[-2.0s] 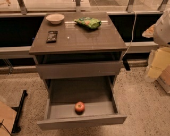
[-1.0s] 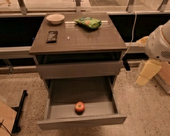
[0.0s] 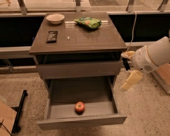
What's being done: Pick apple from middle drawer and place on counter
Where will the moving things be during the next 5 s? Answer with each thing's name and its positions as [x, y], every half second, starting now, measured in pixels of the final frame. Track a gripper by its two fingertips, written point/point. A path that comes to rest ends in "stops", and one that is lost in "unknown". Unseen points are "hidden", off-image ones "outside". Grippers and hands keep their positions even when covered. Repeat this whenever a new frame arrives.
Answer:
robot gripper with yellow fingers: [122, 55]/[121, 90] [118, 58]/[118, 92] [111, 64]/[110, 96] [105, 70]/[103, 99] [98, 74]/[96, 101] [98, 75]/[95, 101] [96, 76]/[92, 101] [92, 81]/[88, 103] [89, 86]/[84, 107] [84, 91]/[79, 111] [80, 95]/[75, 111]

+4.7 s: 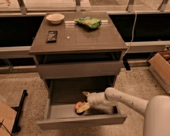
red apple: [80, 107] [80, 107] [79, 108] [79, 108] [80, 108] [81, 108] [81, 108] [81, 109] [80, 107] [79, 105] [78, 104]
robot gripper with yellow fingers: [83, 92]/[77, 112] [78, 97]/[74, 111] [75, 100]/[72, 109] [75, 102]/[73, 109] [77, 101]/[73, 110] [79, 98]/[74, 112] [81, 97]/[74, 114] [84, 96]/[74, 116] [83, 97]/[74, 114] [81, 98]/[74, 111] [79, 98]/[74, 108]

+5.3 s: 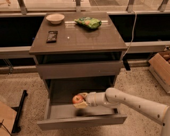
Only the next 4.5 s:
red apple: [78, 100] [78, 92] [79, 80] [85, 57] [92, 42] [94, 42] [95, 38] [96, 35] stops
robot gripper with yellow fingers: [78, 95]/[74, 105] [78, 86]/[74, 99] [77, 72]/[74, 87] [85, 50]/[79, 65] [92, 34]/[84, 49] [95, 35]/[86, 48] [97, 31]/[87, 43] [97, 29]/[88, 39] [97, 30]/[89, 38] [98, 31]/[90, 38]

